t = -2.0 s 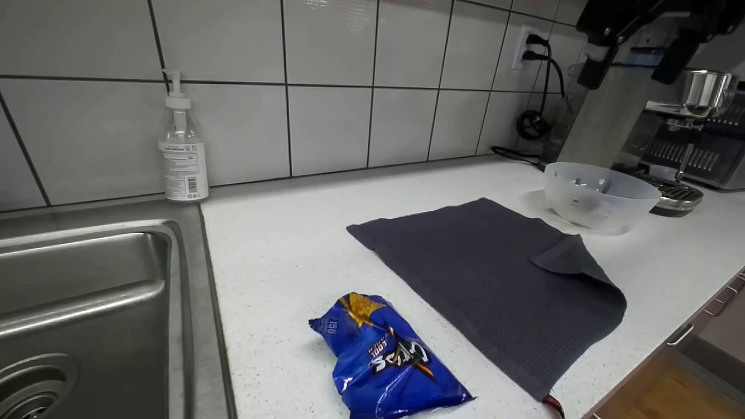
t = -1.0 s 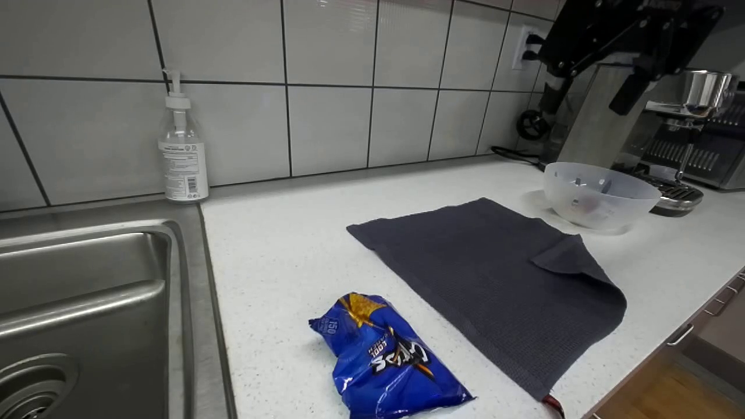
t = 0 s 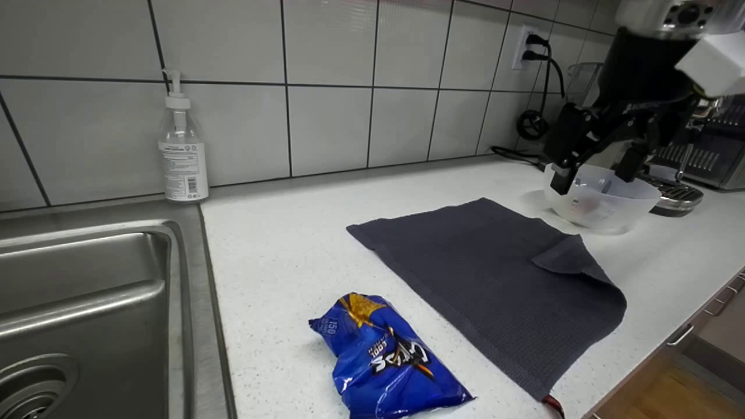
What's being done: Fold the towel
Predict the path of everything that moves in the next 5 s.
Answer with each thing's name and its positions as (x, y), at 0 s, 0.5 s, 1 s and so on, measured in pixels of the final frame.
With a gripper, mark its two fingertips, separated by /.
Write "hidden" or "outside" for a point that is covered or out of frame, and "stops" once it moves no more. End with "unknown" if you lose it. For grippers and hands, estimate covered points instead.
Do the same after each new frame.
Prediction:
gripper: (618, 176)/(561, 190) (632, 205)/(577, 223) (640, 225)/(587, 246) (640, 250)/(586, 273) (633, 260)/(580, 284) (631, 264)/(577, 287) (631, 262)/(578, 283) (637, 257)/(582, 278) (643, 258)/(587, 279) (632, 267)/(600, 280) (616, 277)/(614, 277)

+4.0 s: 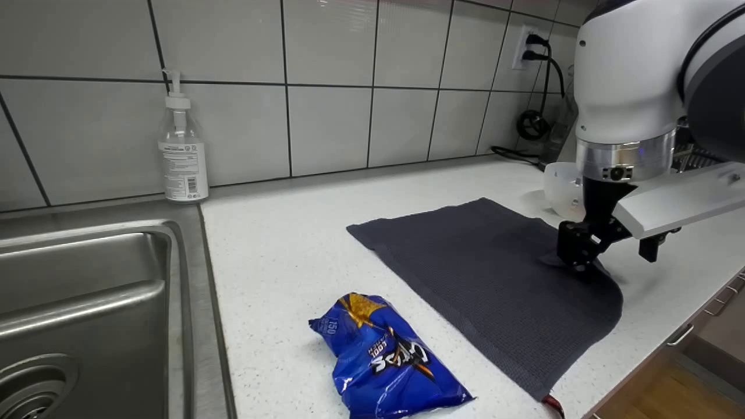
dark gray towel: (506, 278) (507, 278) (507, 278) (506, 278) (503, 277) (496, 277) (489, 277) (481, 277) (473, 276) (467, 273) (460, 268)
gripper: (643, 258)/(587, 279) (632, 267)/(600, 280) (616, 277)/(614, 277) (607, 267)/(606, 268) (588, 255)/(587, 255) (556, 242)/(555, 242) (522, 228)/(520, 228) (487, 228)/(486, 229) (457, 224)/(456, 225) (434, 223)/(433, 224) (416, 220)/(414, 220)

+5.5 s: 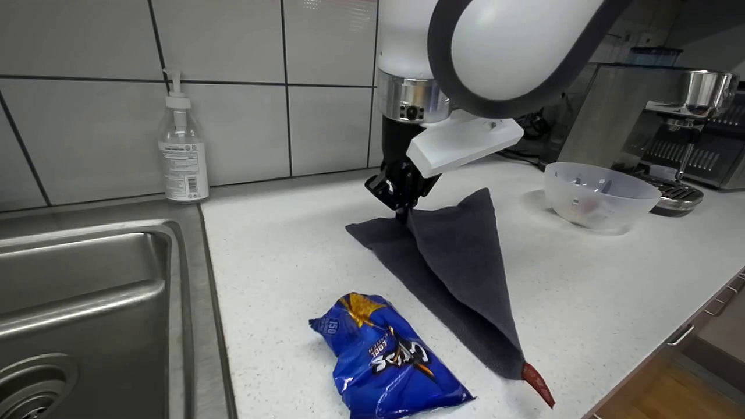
gripper: (402, 219)/(401, 220) (393, 224)/(392, 224) (397, 222)/(383, 230) (409, 209)/(372, 227) (426, 197)/(384, 211) (448, 199)/(406, 209) (471, 196)/(428, 203) (488, 199)/(444, 202) (499, 201)/(454, 202) (501, 200)/(457, 199) (501, 197)/(459, 195)

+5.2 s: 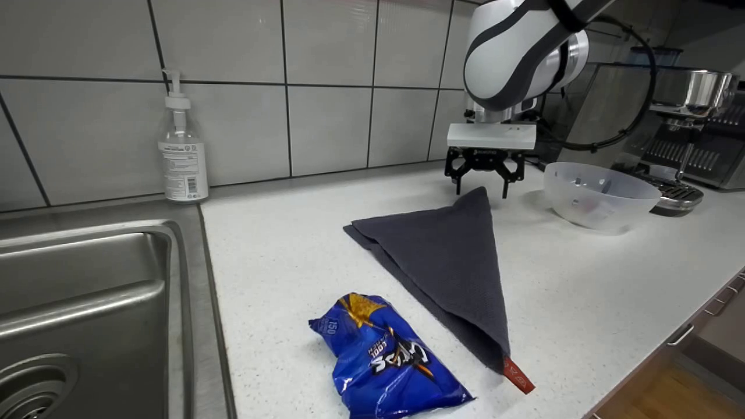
gripper: (503, 196)/(461, 194) (502, 197)/(468, 195) (490, 199)/(480, 199) (483, 195)/(482, 195) (479, 187)/(478, 187) (479, 184)/(477, 184) (484, 182)/(482, 182) (490, 182)/(488, 182) (494, 186)/(492, 186) (496, 196)/(494, 196) (496, 205)/(494, 205)

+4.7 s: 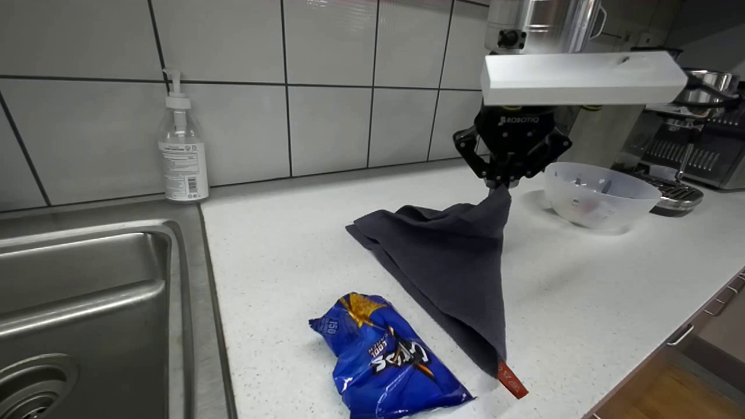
dark gray towel: (449, 260) (448, 264) (448, 266) (449, 271) (449, 276) (450, 282) stops
gripper: (496, 201)/(494, 201) (495, 209)/(493, 209) (489, 211)/(487, 211) (488, 216)/(485, 216) (490, 225)/(487, 226) (493, 229)/(488, 231) (516, 223)/(470, 233) (533, 211)/(459, 226) (539, 201)/(466, 213) (548, 189)/(479, 199) (552, 177)/(489, 184)

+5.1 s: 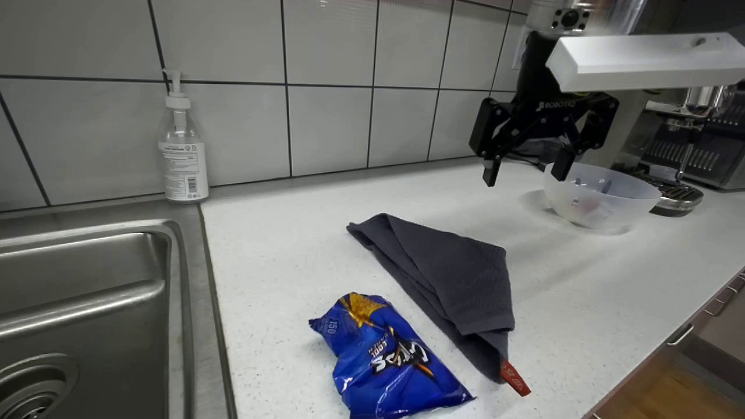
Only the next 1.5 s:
gripper: (553, 175)/(491, 182) (568, 165)/(512, 173) (586, 163)/(533, 169) (601, 164)/(549, 170)

